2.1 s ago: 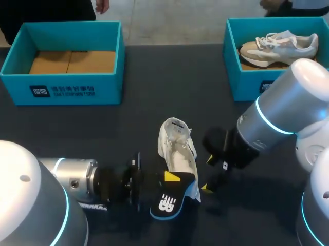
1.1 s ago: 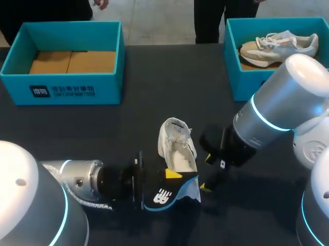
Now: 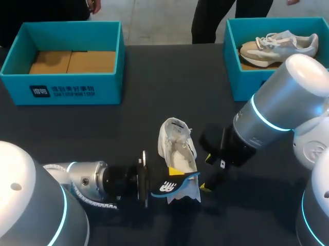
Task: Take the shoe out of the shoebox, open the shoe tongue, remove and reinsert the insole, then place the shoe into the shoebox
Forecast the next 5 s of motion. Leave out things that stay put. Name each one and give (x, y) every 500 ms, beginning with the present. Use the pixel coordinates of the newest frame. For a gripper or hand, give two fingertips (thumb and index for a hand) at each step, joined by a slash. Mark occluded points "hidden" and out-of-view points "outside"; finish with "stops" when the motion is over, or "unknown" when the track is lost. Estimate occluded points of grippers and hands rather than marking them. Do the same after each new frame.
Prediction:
black insole with blue edge: (174, 183) (175, 182) (175, 180) (176, 179) (176, 179) (177, 178) (178, 176) (178, 174) (178, 173) (179, 173) (176, 178)

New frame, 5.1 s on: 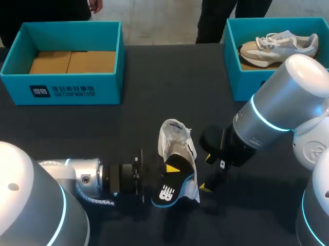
black insole with blue edge: (175, 179) (174, 183) (175, 179) (176, 175) (177, 173) (178, 172) (179, 170) (179, 178) (179, 177) (178, 174) (177, 171)
hand on the left: (91, 10)/(95, 13) (91, 10)/(95, 14) (91, 9)/(94, 13) (90, 8)/(93, 11) (92, 7)/(94, 11) (93, 7)/(95, 11) (94, 7)/(96, 10) (94, 7)/(96, 10) (93, 5)/(95, 9) (91, 4)/(94, 7) (90, 3)/(93, 6)

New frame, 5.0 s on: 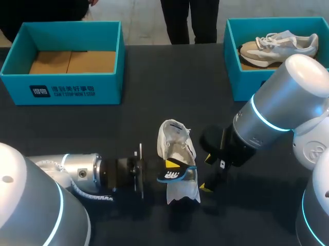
black insole with blue edge: (177, 171) (177, 172) (178, 172) (180, 173) (179, 172) (179, 170) (179, 169) (179, 166) (180, 165) (181, 168) (181, 174)
hand on the left: (90, 3)/(93, 6) (75, 2)/(80, 3) (58, 2)/(63, 5) (42, 8)/(47, 11) outside outside outside outside outside outside outside
hand on the right: outside outside (222, 3)/(224, 9) (216, 2)/(219, 7) (217, 1)/(220, 3) outside outside outside outside outside outside
robot's left gripper: (180, 168)/(180, 170) (181, 170)/(181, 172) (180, 171)/(181, 173) (185, 171)/(186, 173) (181, 170)/(181, 171) (179, 166)/(180, 168) (179, 167)/(180, 169) (180, 168)/(180, 170) (180, 167)/(180, 168) (181, 165)/(182, 171) (178, 165)/(179, 174)

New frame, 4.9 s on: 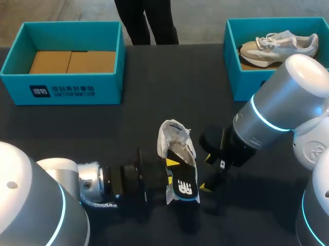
black insole with blue edge: (181, 174) (182, 174) (182, 172) (183, 172) (183, 168) (182, 166) (181, 165) stops
robot's left gripper: (179, 165)/(180, 174) (177, 168)/(177, 176) (182, 169)/(182, 178) (186, 168)/(186, 176) (189, 172)/(188, 174) (186, 171)/(186, 173) (184, 170)/(184, 172) (184, 169)/(184, 170) (185, 166)/(185, 168) (188, 165)/(187, 174) (186, 168)/(185, 176)

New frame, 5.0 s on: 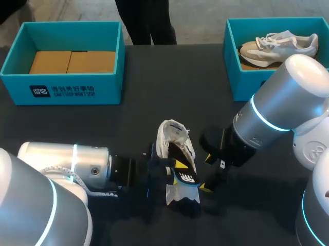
robot's left gripper: (186, 168)/(185, 176) (186, 173)/(185, 175) (183, 173)/(183, 174) (183, 168)/(182, 169) (184, 164)/(183, 174) (184, 173)/(183, 177) (183, 174)/(182, 176) (180, 170)/(180, 171) (183, 168)/(182, 171) (184, 168)/(183, 175) (181, 174)/(181, 175)

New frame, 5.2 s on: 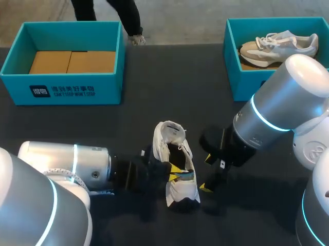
robot's left gripper: (180, 172)/(180, 173) (182, 170)/(182, 172) (182, 173)/(181, 177) (179, 172)/(179, 173) (184, 169)/(182, 178) (175, 168)/(173, 179) (165, 167)/(160, 177) (153, 163)/(147, 171) (151, 167)/(144, 172) (158, 161)/(157, 161) (159, 161)/(159, 161)
robot's right gripper: (204, 189)/(208, 165) (204, 189)/(208, 165) (204, 189)/(208, 165) (204, 189)/(208, 165) (204, 189)/(208, 165) (204, 189)/(208, 165) (204, 189)/(208, 165) (215, 184)/(219, 160) (249, 175)/(250, 151) (272, 167)/(270, 143) (274, 167)/(272, 142)

